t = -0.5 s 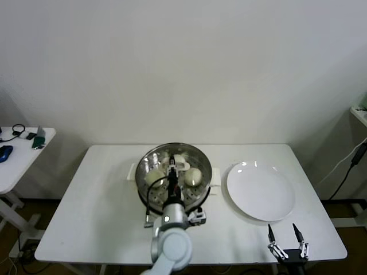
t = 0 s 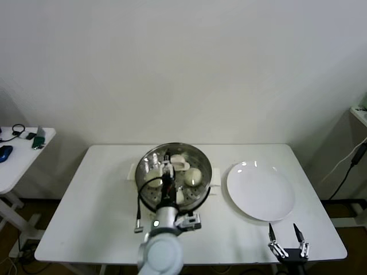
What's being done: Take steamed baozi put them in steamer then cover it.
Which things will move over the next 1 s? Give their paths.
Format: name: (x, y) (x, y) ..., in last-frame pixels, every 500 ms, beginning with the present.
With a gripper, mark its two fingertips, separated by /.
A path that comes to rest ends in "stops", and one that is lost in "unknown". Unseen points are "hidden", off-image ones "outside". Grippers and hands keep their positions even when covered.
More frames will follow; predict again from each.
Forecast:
robot's left gripper: (169, 151)/(173, 166) (149, 153)/(163, 169) (95, 167)/(121, 175)

